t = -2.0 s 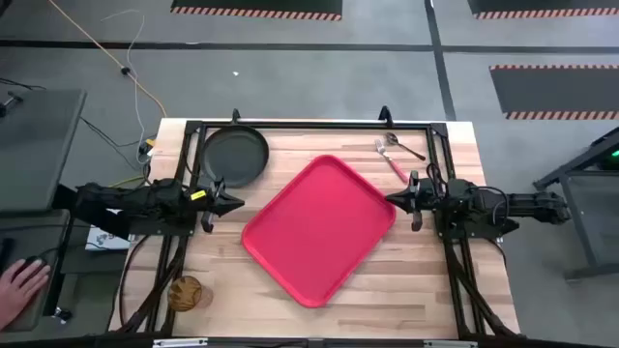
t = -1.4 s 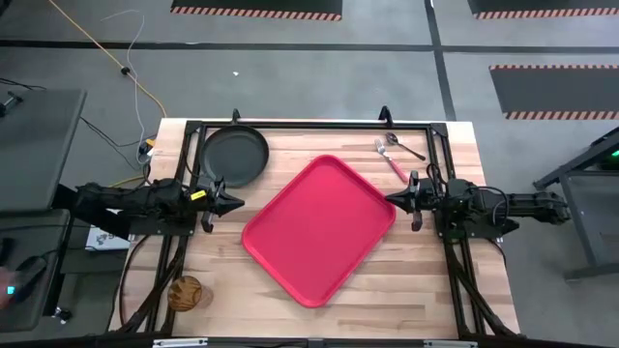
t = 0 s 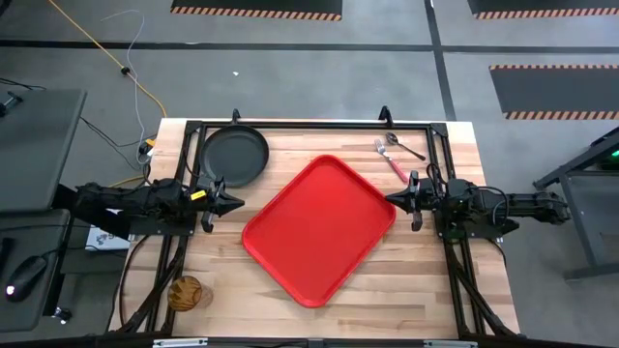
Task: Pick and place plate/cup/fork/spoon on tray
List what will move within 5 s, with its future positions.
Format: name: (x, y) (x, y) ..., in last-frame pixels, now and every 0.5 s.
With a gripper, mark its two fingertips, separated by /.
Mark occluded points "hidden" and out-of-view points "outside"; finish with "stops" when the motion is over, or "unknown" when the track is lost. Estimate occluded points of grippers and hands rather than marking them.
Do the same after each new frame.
robot's right gripper: (385, 198)/(385, 198) (385, 198)/(385, 198) (385, 198)/(385, 198) (385, 198)/(385, 198) (385, 198)/(385, 198) (399, 173)/(399, 173) (412, 136)/(412, 136) (392, 148)/(402, 149) (386, 161)/(396, 160) (386, 164)/(395, 161) (392, 161)/(394, 161)

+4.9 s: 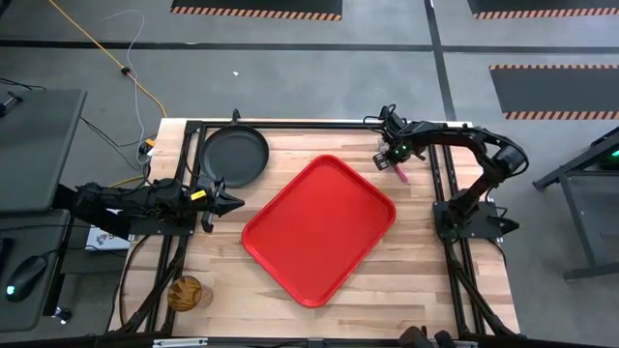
pink-handled fork: (393, 161) (385, 159) (364, 178) (352, 191) (353, 194) (353, 194) (351, 195) stops
robot's right gripper: (391, 162)/(391, 161) (381, 162)/(381, 162) (351, 190)/(352, 189) (348, 195)/(349, 194) (349, 195)/(351, 194) (348, 196)/(350, 194) (348, 199)/(350, 197) (344, 200)/(349, 194) (349, 194)/(355, 184) (387, 166)/(399, 161) (395, 145)/(405, 138)

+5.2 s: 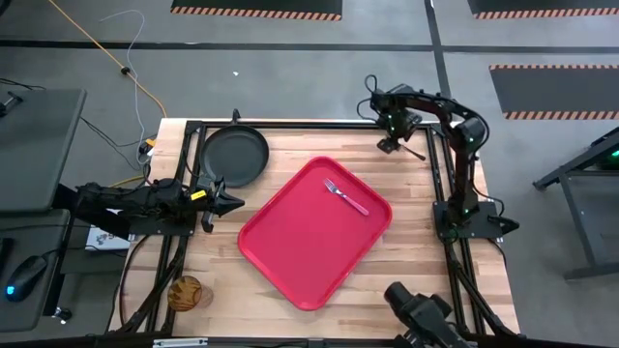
dark-handled spoon: (404, 146) (402, 148) (399, 150) (371, 161) (339, 200) (339, 212) (338, 204) stops
robot's right gripper: (397, 152)/(406, 144) (399, 155)/(404, 149) (399, 152)/(400, 152) (376, 143)/(376, 143) (342, 200)/(342, 200) (341, 213)/(341, 213) (338, 206)/(338, 206) (337, 204)/(337, 204) (338, 205)/(338, 205) (338, 209)/(344, 202) (340, 195)/(345, 185)

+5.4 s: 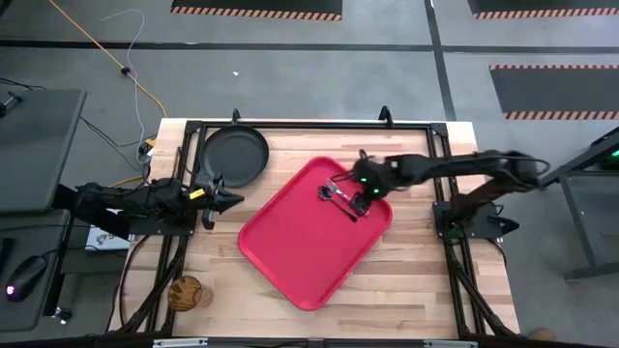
black round plate: (234, 156) (234, 156) (234, 156) (234, 156) (235, 157) (252, 151) (271, 173) (290, 202) (309, 231) (307, 239) (307, 236)
robot's left gripper: (244, 199)/(244, 199) (240, 170)/(240, 171) (237, 165)/(248, 172) (246, 173)/(259, 180) (249, 179)/(256, 184) (267, 169)/(267, 169) (275, 233)/(275, 233) (289, 264)/(289, 265) (293, 268)/(293, 268) (290, 271)/(290, 271) (294, 267)/(293, 271)
robot's right gripper: (355, 203)/(362, 196) (353, 191)/(360, 186) (353, 189)/(360, 184) (354, 187)/(361, 181) (354, 187)/(361, 181) (355, 182)/(362, 175) (357, 165)/(365, 159) (362, 167)/(368, 161) stops

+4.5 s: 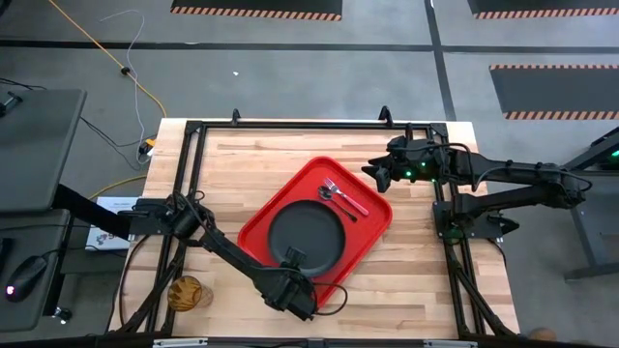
black round plate: (307, 239) (307, 236) (307, 236) (307, 236) (307, 236) (307, 236) (307, 236) (307, 236) (307, 236) (313, 236) (319, 237)
amber translucent cup: (189, 294) (189, 294) (189, 294) (189, 294) hidden hidden hidden hidden (233, 231) (243, 232) (252, 234)
robot's left gripper: (290, 271)/(290, 271) (294, 267)/(293, 271) (298, 269)/(293, 283) (293, 259)/(289, 276) (218, 279)/(207, 296) (197, 276)/(187, 291) (200, 274)/(191, 289) (203, 278)/(203, 279) (236, 217)/(236, 217) (256, 217)/(256, 217) (252, 224)/(252, 224)

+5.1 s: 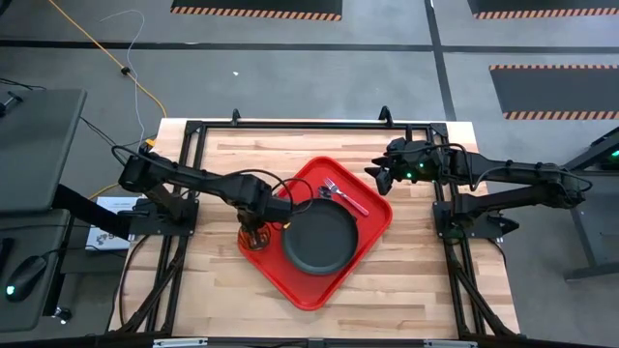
robot's left gripper: (252, 223)/(252, 223) (251, 221)/(253, 227) (261, 205)/(266, 216) (266, 196)/(271, 207) (266, 196)/(271, 207) (267, 198)/(270, 209) (263, 196)/(265, 208) (254, 188)/(257, 200) (268, 178)/(269, 190) (270, 162)/(273, 172) (269, 156)/(273, 165)
robot's right gripper: (366, 170)/(372, 163) (365, 171)/(371, 164) (365, 171)/(371, 164) (365, 171)/(371, 164) (365, 172)/(371, 165) (365, 172)/(371, 165) (365, 172)/(371, 165) (365, 173)/(370, 165) (357, 171)/(362, 168) (354, 199)/(355, 198) (357, 191)/(357, 191)

